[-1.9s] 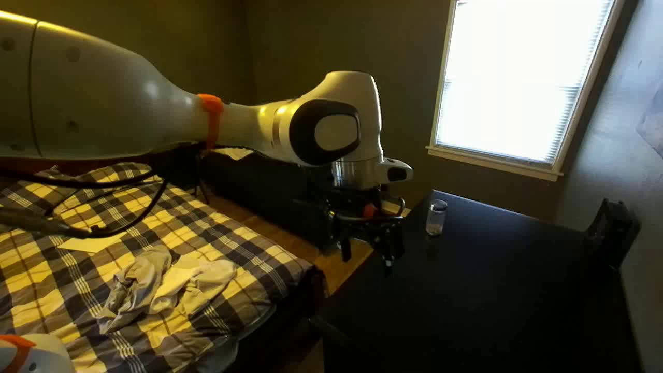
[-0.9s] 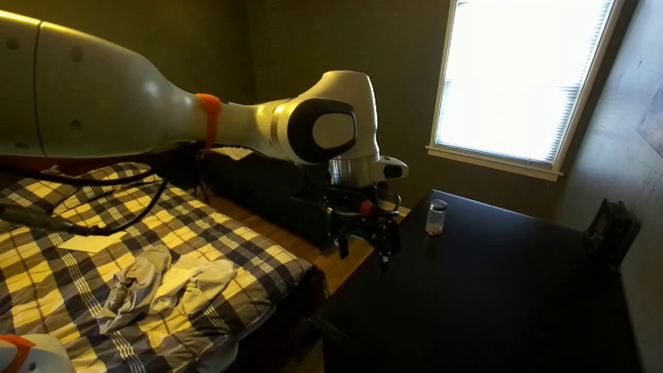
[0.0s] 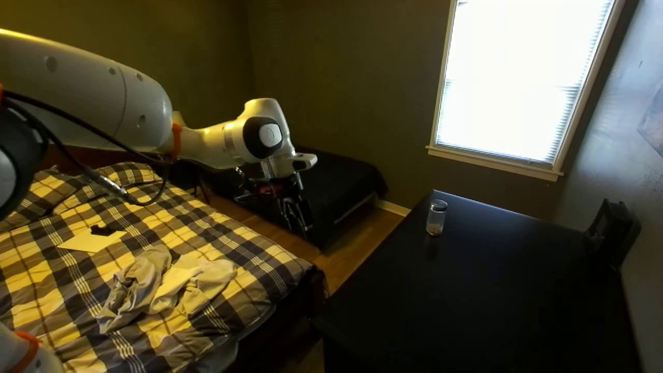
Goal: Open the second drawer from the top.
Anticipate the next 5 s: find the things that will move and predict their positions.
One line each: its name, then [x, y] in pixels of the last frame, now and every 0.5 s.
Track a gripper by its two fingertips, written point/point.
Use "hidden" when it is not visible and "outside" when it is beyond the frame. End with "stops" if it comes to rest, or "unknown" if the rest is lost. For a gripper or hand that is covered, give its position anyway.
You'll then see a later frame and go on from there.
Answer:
gripper: [311, 236]/[297, 229] [316, 271]/[305, 262] [323, 290]/[311, 280] [326, 293]/[314, 283] [338, 310]/[324, 297] [352, 317]/[335, 305] [366, 312]/[348, 302] [369, 310]/[352, 300] [374, 312]/[357, 303] [374, 318]/[356, 310] [370, 316]/[352, 308]

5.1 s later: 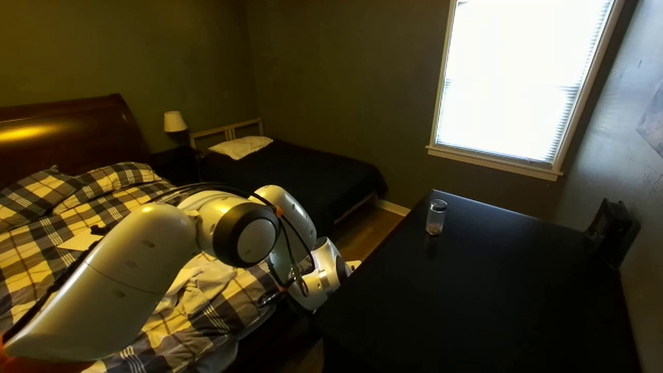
gripper: [369, 315]/[350, 307] [365, 313]/[347, 306] [348, 303]/[331, 297] [322, 287]/[306, 283] [323, 286]/[306, 285] [330, 252]/[314, 252] [332, 242]/[316, 242] [344, 256]/[327, 250] [332, 267]/[316, 255] [328, 272]/[312, 258] [322, 268]/[306, 254]

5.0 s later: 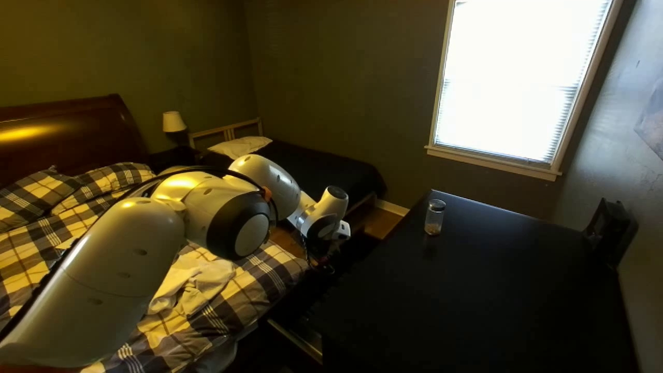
black dresser drawer: [327, 289] [329, 290] [335, 292] [340, 295] [342, 295] [342, 295] [341, 295] [338, 294] [333, 291] stops
gripper: [322, 268]/[306, 254] [328, 266]/[311, 254] [339, 243]/[319, 236] [345, 214]/[324, 208] [342, 243]/[322, 235] [338, 271]/[319, 262] [339, 278]/[321, 269] [334, 276]/[315, 265] [325, 273]/[307, 261] stops

